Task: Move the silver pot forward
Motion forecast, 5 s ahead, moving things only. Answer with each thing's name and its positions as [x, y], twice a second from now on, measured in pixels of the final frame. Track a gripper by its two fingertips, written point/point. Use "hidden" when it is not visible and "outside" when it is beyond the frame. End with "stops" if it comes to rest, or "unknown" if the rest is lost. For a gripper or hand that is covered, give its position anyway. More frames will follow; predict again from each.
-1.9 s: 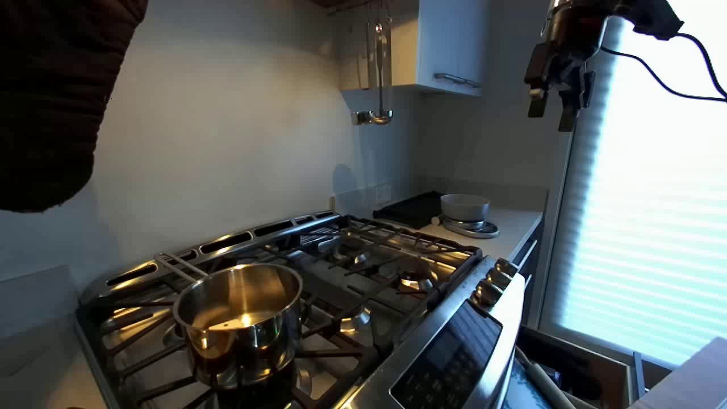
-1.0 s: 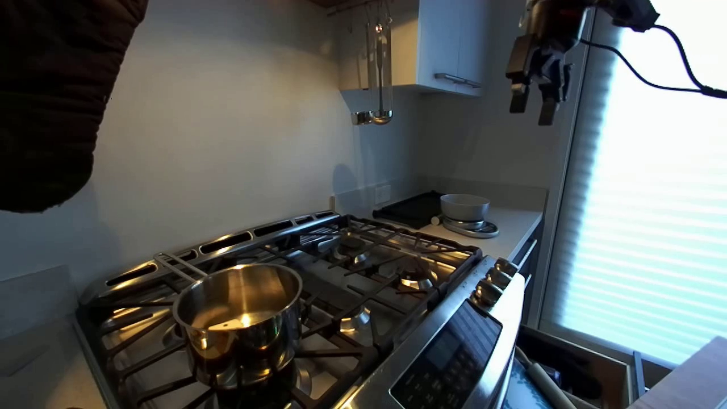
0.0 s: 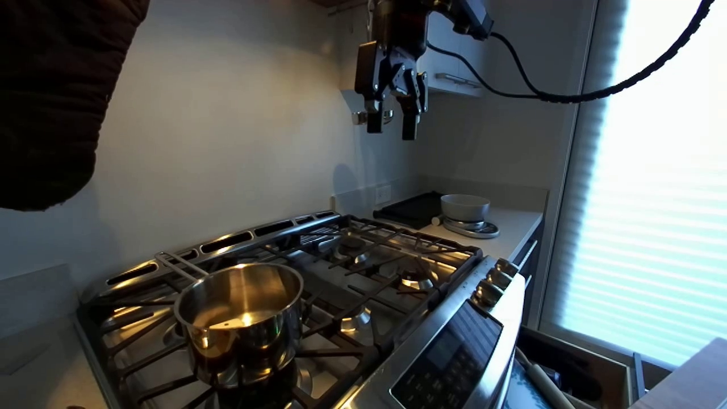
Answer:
gripper: [407, 140]/[377, 135] [392, 137]/[364, 130] [322, 172]/[294, 166] [265, 204]/[235, 193] [236, 229]/[206, 213] [230, 229]/[200, 211] [224, 253]/[196, 233] [206, 271]/[180, 248] [191, 284]/[169, 257] [175, 286]/[165, 273] [173, 282]/[172, 280]

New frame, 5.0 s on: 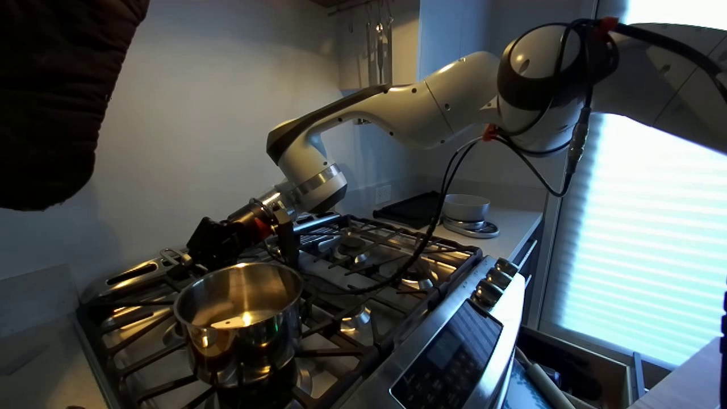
silver pot: [239, 319] [244, 316] [251, 312] [251, 314] [251, 314] [251, 314] [249, 314] [241, 315] [239, 302] [223, 258] [208, 236]
gripper: [173, 282]/[172, 280] [179, 267]/[177, 265] [194, 256]/[191, 252] [204, 261]/[191, 240] [205, 260]/[194, 241] [209, 256]/[201, 237] [211, 256]/[206, 242] [208, 254]/[207, 252] [214, 239]/[214, 237] [236, 203]/[235, 200] [251, 181]/[250, 178]

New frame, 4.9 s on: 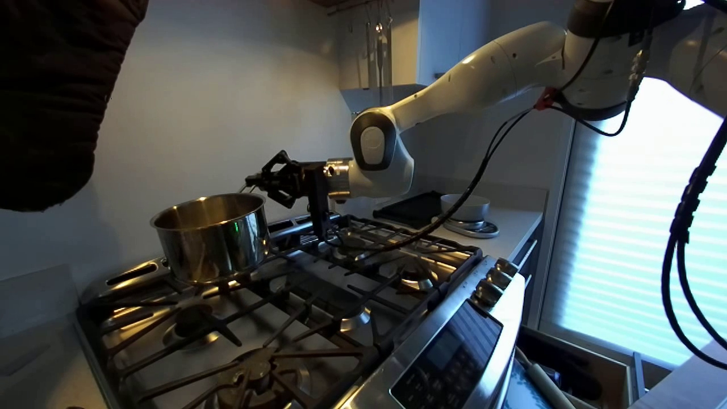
silver pot: [212, 236] [197, 235] [189, 254] [202, 258] [210, 261] [211, 261] [211, 262] [206, 265] [189, 272] [179, 276] [185, 274]
gripper: [247, 184]/[246, 182] [245, 179]/[244, 177] [242, 196]/[241, 194] [257, 208]/[256, 206] [256, 206]/[256, 204] [262, 216]/[262, 214] [263, 215]/[263, 213] [256, 218]/[256, 216] [237, 223]/[237, 221] stops

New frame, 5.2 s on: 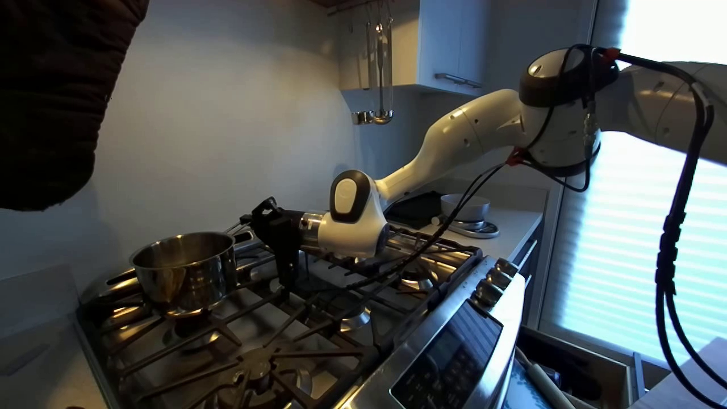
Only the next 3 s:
gripper: [242, 221]/[241, 219] [240, 222]/[238, 209] [247, 235]/[240, 204] [259, 243]/[248, 212] [275, 234]/[257, 203] [315, 223]/[284, 194] [366, 216]/[327, 199]

